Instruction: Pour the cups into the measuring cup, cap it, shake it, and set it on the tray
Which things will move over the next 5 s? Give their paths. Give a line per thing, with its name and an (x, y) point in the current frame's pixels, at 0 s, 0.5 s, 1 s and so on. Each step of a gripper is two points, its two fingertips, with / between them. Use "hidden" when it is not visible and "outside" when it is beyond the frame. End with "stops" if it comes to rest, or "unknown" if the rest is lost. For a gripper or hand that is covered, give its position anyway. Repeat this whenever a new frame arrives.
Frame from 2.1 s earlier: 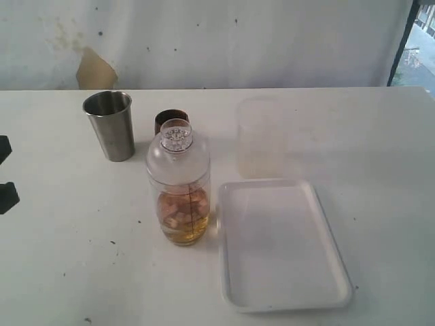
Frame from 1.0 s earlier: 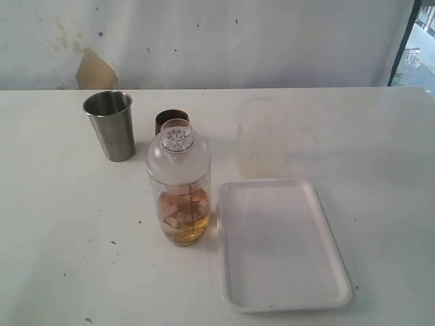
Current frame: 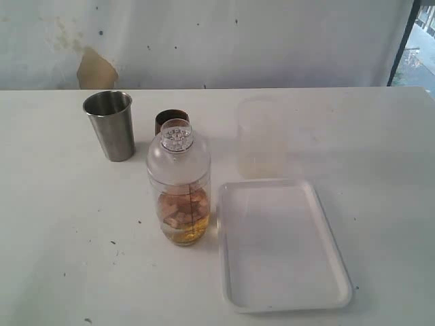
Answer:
robot's right gripper: outside outside (246, 7)/(246, 7) (171, 102)/(171, 102) (170, 80)/(170, 80) (162, 125)/(162, 125) (153, 113)/(153, 113) (161, 109)/(161, 109) (162, 115)/(162, 115) (153, 116)/(154, 116) (154, 92)/(154, 92)

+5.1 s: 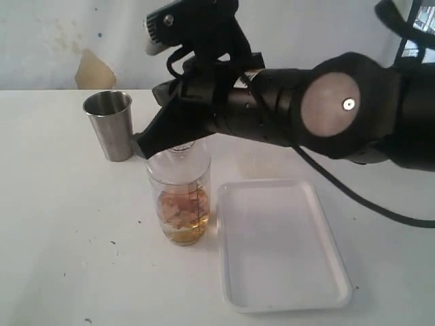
clear plastic shaker: (179, 183) (176, 183) (176, 183) (176, 183) (176, 183) (176, 183) (177, 162) (178, 137) (179, 86) (183, 103) (169, 113)
robot's right gripper: (156, 96)/(156, 96) (164, 89)/(164, 89) (160, 121)/(161, 121) (156, 120)/(156, 120) (155, 82)/(158, 80) (156, 138)/(200, 102) (180, 222)/(230, 160) (165, 224)/(215, 173) (144, 100)/(192, 69) (151, 109)/(199, 83) (133, 125)/(182, 92)

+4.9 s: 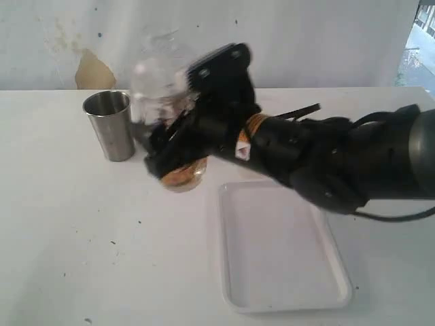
clear plastic shaker: (170, 111) (164, 117) (162, 113) (174, 105) (171, 111) (195, 75) (317, 29) (343, 51) (328, 61) (334, 57) (336, 55)
robot's right gripper: (126, 128)/(174, 95) (117, 138)/(166, 103) (118, 120)/(170, 90) (131, 119)/(183, 87) (132, 121)/(184, 91) (153, 94)/(205, 61) (294, 15)/outside (305, 66)/(348, 36) (302, 75)/(330, 33) (312, 78)/(323, 29) (321, 77)/(315, 31)

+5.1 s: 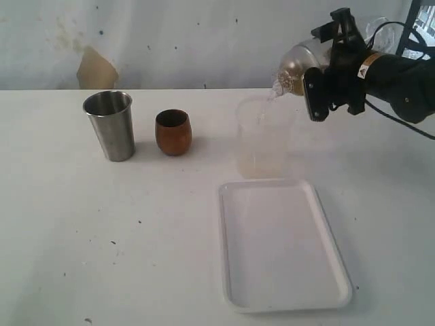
clear plastic shaker: (336, 55) (338, 42) (337, 36) (335, 28) (333, 22) (333, 22) (331, 21) (329, 19) (326, 12) (321, 11) (318, 14)
robot's right gripper: (322, 77)/(313, 31) (325, 59)/(311, 16) (327, 54)/(309, 13) (326, 39)/(306, 0) (329, 29)/outside (328, 27)/outside (326, 27)/outside (326, 24)/outside (324, 14)/outside (321, 14)/outside (318, 14)/outside

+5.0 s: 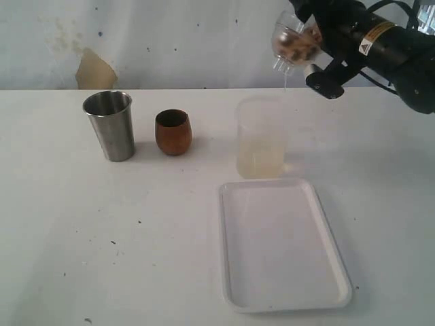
clear plastic shaker: (318, 14) (319, 5) (314, 5) (315, 11) (315, 4) (319, 0) (325, 0) (328, 11) (332, 39) (337, 67) (319, 138)
robot's right gripper: (318, 14)/outside (321, 2)/outside (318, 2)/outside (318, 22)/outside outside outside outside outside outside (320, 16)/(354, 1) (283, 179)/(303, 134)

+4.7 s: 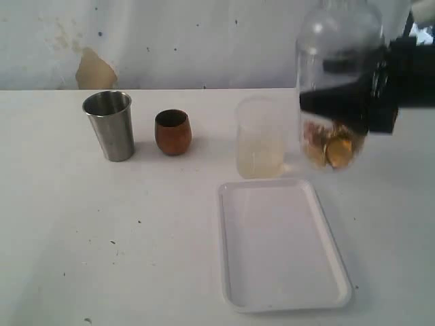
clear plastic shaker: (338, 78) (304, 160) (262, 166) (259, 171) (255, 176) stops
robot's right gripper: (301, 98)/(318, 66) (262, 187)/(283, 146) (228, 191)/(251, 147) (220, 191)/(246, 152) (216, 191)/(246, 147) (222, 128)/(262, 79) outside outside outside outside outside

